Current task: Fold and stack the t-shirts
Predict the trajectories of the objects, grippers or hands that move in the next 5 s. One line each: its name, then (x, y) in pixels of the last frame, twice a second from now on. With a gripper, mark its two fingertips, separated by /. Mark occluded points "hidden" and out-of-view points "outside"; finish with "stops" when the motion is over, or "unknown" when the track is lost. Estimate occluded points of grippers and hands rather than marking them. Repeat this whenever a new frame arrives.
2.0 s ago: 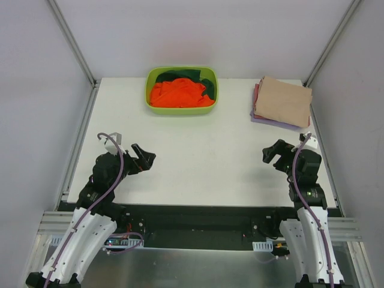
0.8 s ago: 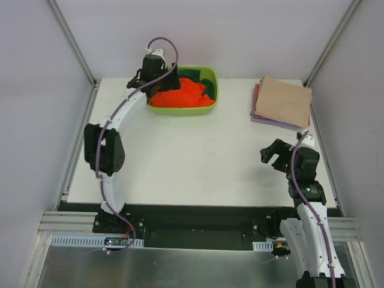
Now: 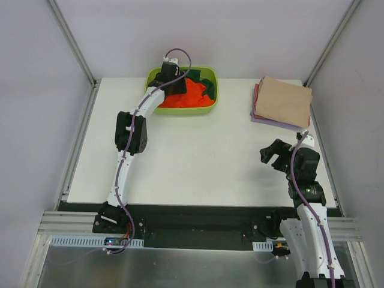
orange t-shirt: (180, 95) (180, 95) (181, 95) (183, 61) (185, 101) (192, 122) (199, 143) (202, 149) stops
robot's left gripper: (178, 90)/(187, 89) (180, 90)/(184, 90) (183, 88)/(184, 88) (184, 32)/(184, 33) (185, 31)/(186, 32) (218, 122)/(232, 128) (165, 134)/(186, 137) (141, 175)/(160, 168) (160, 164)/(165, 162) (163, 163)/(164, 163) (162, 164)/(162, 164)
robot's right gripper: (262, 150)/(279, 156) (262, 150)/(280, 156) (263, 150)/(281, 156) (264, 149)/(283, 155) (266, 149)/(285, 156) (263, 151)/(282, 157) (246, 158)/(264, 159) (211, 178)/(227, 169) (212, 176)/(229, 169) (214, 179)/(230, 169) (216, 177)/(229, 165)

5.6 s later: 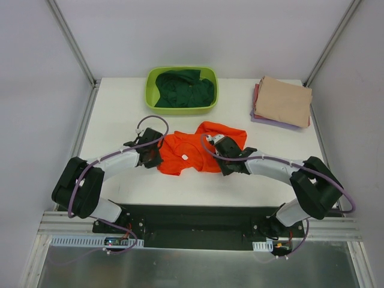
orange t-shirt: (202, 150) (194, 143) (189, 125) (188, 121) (191, 137) (194, 151) (198, 157) (199, 158) (200, 158) (200, 157) (200, 154)
robot's left gripper: (158, 164)/(158, 163) (140, 138)/(140, 138) (93, 104)/(94, 103) (97, 56)/(98, 56) (94, 114)/(95, 114) (162, 188)/(162, 188) (171, 198)/(186, 199) (160, 146)/(180, 143) (155, 141)/(173, 135) (151, 163)/(169, 155) (145, 165)/(164, 157)
robot's right gripper: (223, 170)/(225, 169) (237, 143)/(237, 143) (256, 112)/(256, 112) (247, 70)/(247, 70) (239, 109)/(239, 109) (249, 154)/(249, 154) (253, 158)/(269, 146) (227, 162)/(244, 153) (208, 179)/(225, 176) (219, 147)/(236, 149) (220, 131)/(237, 129)

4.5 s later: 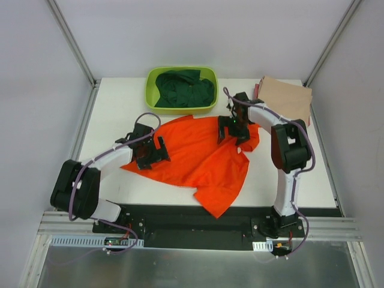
orange t-shirt: (200, 157) (200, 154) (198, 152) (198, 152) (198, 152) (198, 152) (198, 152) (198, 152) (199, 151) (198, 146) (201, 112)
robot's left gripper: (152, 167)/(170, 159) (144, 165)/(162, 156) (119, 184)/(136, 171) (125, 183)/(133, 177) (128, 180)/(133, 175) (126, 178)/(131, 174) (131, 170)/(131, 170) (132, 170)/(132, 170) (132, 170)/(132, 170) (132, 160)/(132, 160) (117, 92)/(118, 92)
robot's right gripper: (219, 143)/(236, 144) (222, 133)/(239, 130) (228, 178)/(247, 171) (227, 183)/(246, 176) (227, 186)/(246, 179) (228, 187)/(247, 180) (227, 190)/(245, 181) (224, 206)/(236, 195) (230, 201)/(233, 199) (240, 172)/(240, 172) (279, 88)/(279, 88)

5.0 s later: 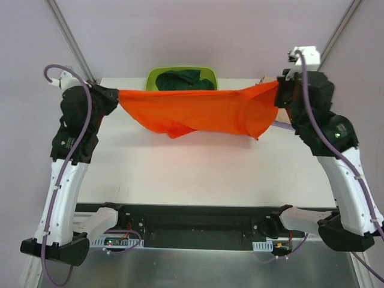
orange t-shirt: (202, 110) (204, 119) (203, 146) (199, 155) (197, 159) (196, 162) (196, 165) (195, 171) stops
robot's left gripper: (115, 90)/(116, 89) (76, 79)/(77, 79) (95, 72)/(95, 72) (143, 119)/(144, 118) (145, 111)/(145, 111) (147, 115)/(148, 114) (145, 124)/(145, 124) (138, 135)/(139, 135) (137, 121)/(138, 120) (139, 127)/(140, 126) (137, 135)/(137, 135)
robot's right gripper: (282, 85)/(282, 85) (335, 81)/(335, 81) (322, 73)/(322, 73) (247, 106)/(247, 106) (238, 109)/(238, 109) (238, 116)/(238, 116) (241, 126)/(241, 126) (250, 144)/(250, 144) (248, 152)/(248, 152) (248, 153)/(248, 153) (246, 163)/(246, 163)

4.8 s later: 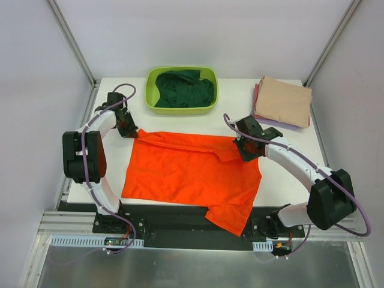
orange t-shirt: (194, 172) (194, 173) (194, 174) (194, 174) (194, 174) (194, 174) (194, 174) (194, 173) (193, 164) (192, 155) (191, 151)
robot's left gripper: (137, 136)/(138, 136) (135, 139)/(136, 139) (125, 136)/(143, 127) (144, 141)/(160, 132) (143, 145)/(160, 137) (143, 145)/(159, 137) (143, 145)/(159, 137) (141, 145)/(157, 137) (139, 142)/(155, 132) (137, 133)/(151, 121) (133, 126)/(147, 113)
robot's right gripper: (246, 159)/(246, 159) (245, 168)/(245, 168) (230, 174)/(248, 166) (206, 172)/(219, 163) (213, 170)/(222, 165) (219, 166)/(219, 166) (212, 168)/(216, 167) (218, 154)/(236, 155) (227, 145)/(244, 148) (225, 129)/(242, 131) (228, 126)/(245, 125)

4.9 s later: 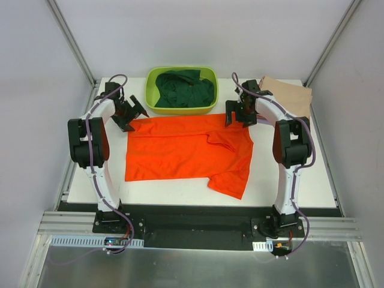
orange t-shirt: (191, 151) (191, 151) (191, 151) (191, 151) (191, 151) (191, 151) (191, 151) (191, 150) (189, 146) (188, 142) (189, 139)
robot's left gripper: (135, 128)/(148, 115) (122, 161)/(137, 146) (124, 187)/(130, 179) (125, 180)/(128, 175) (127, 177)/(127, 176) (128, 176)/(128, 176) (128, 176)/(128, 175) (128, 175)/(128, 175) (130, 170)/(130, 169) (128, 155)/(128, 155) (127, 146)/(127, 145)
robot's right gripper: (227, 126)/(243, 126) (233, 144)/(252, 143) (235, 151)/(254, 151) (235, 151)/(254, 151) (233, 157)/(251, 156) (228, 199)/(240, 191) (232, 201)/(240, 197) (239, 196)/(239, 196) (239, 174)/(239, 174) (240, 144)/(240, 144) (237, 127)/(237, 127)

